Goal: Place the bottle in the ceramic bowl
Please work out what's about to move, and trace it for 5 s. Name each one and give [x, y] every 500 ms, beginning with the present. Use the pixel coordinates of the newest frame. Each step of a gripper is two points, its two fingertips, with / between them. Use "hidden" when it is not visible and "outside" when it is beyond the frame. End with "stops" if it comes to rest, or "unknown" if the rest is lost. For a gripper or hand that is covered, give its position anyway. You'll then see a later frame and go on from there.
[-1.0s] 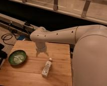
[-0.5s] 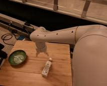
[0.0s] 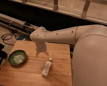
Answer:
white plastic bottle: [47, 68] [47, 68] [47, 68] [47, 68] [47, 68] [48, 69] [51, 70] [52, 71] [51, 71] [51, 71] [50, 68]
robot's right gripper: [38, 56]/[48, 55] [38, 56]/[48, 55] [41, 57]/[51, 56] [41, 57]/[51, 56] [45, 60]/[54, 60] [46, 64]/[56, 65] [45, 63]/[54, 64] [47, 64]/[56, 65] [49, 65]/[59, 66] [50, 66]/[58, 68] [52, 66]/[53, 66]

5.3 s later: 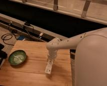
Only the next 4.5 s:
white plastic bottle: [49, 66] [43, 59] [38, 54] [38, 53] [31, 50] [24, 51] [19, 53] [15, 56] [16, 55] [17, 56]
robot's right gripper: [51, 61]/[52, 61] [42, 53]/[43, 53] [39, 51]/[40, 50] [39, 50]/[40, 50] [32, 46]/[32, 46] [23, 46]/[24, 46] [15, 51]/[16, 51] [14, 51]/[16, 51] [10, 52]/[19, 50] [8, 52]/[20, 49]

